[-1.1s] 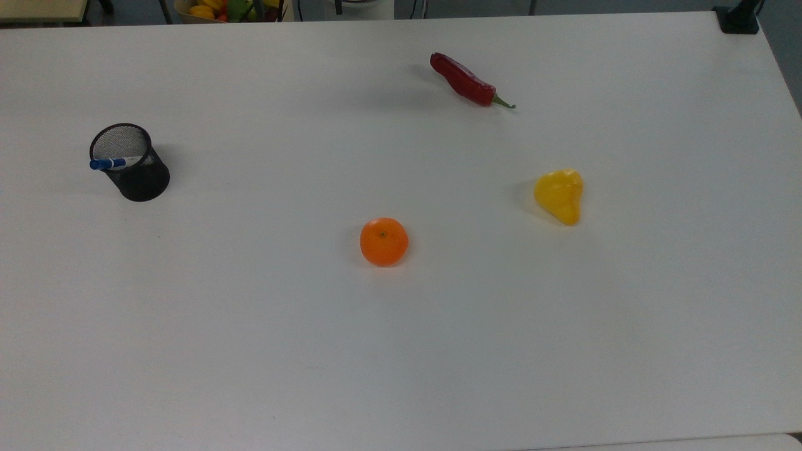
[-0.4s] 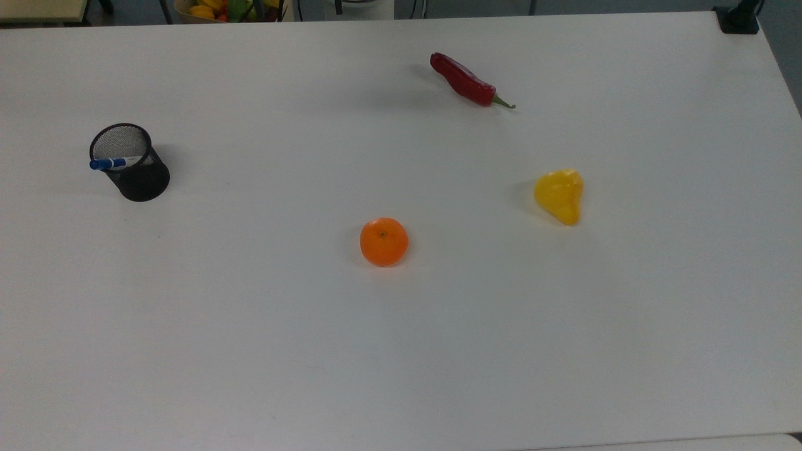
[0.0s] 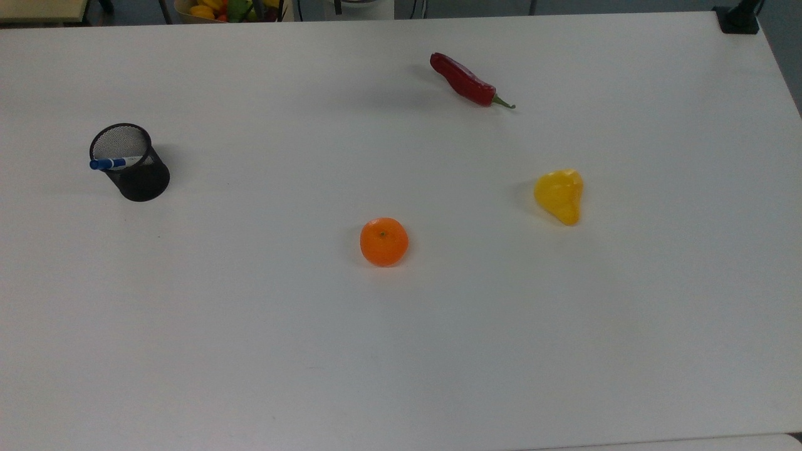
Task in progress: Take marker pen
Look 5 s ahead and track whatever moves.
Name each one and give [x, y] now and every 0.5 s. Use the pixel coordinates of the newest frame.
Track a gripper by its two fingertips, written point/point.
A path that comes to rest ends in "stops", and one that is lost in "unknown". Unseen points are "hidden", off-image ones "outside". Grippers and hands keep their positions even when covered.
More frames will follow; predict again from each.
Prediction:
blue and white marker pen: [123, 162] [123, 162] [123, 162] [123, 162] [123, 162] [123, 162] [123, 162] [120, 161] [105, 155] [84, 143] [40, 61]
black mesh pen holder: [130, 163] [130, 163] [130, 163] [130, 163] [130, 163] [130, 163] [130, 163] [125, 161] [115, 157] stops
black two-finger gripper: [261, 20]/[338, 14] [237, 16]/[316, 13] [149, 11]/[228, 21] [74, 43]/[150, 64] [47, 90]/[116, 114] [49, 128]/[107, 152] [60, 152]/[105, 172] [75, 160]/[102, 172] [75, 158]/[87, 162] [56, 144]/[70, 151] [2, 49]/[18, 56]

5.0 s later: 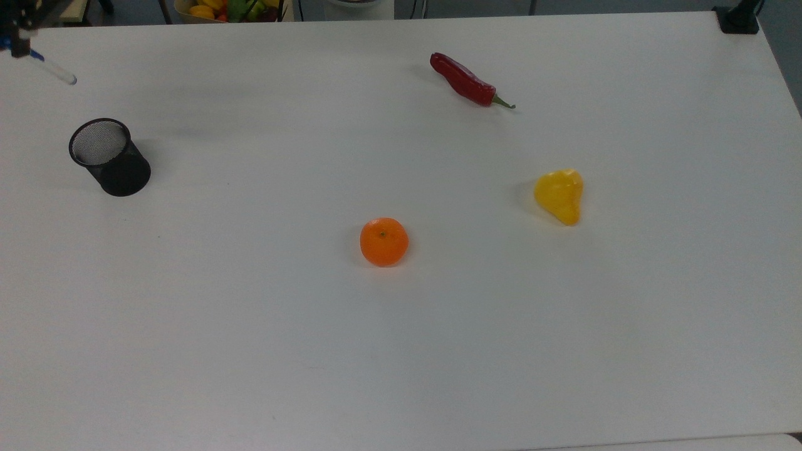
blue and white marker pen: [40, 61] [143, 32] [285, 36] [365, 81] [370, 124] [369, 148] [369, 157] stops
black two-finger gripper: [2, 49]/[18, 56] [105, 24]/[122, 28] [278, 58]/[294, 57] [365, 110]/[381, 108] [368, 156]/[382, 154] [361, 180]/[382, 178] [347, 187]/[395, 182] [326, 149]/[389, 144] outside outside outside

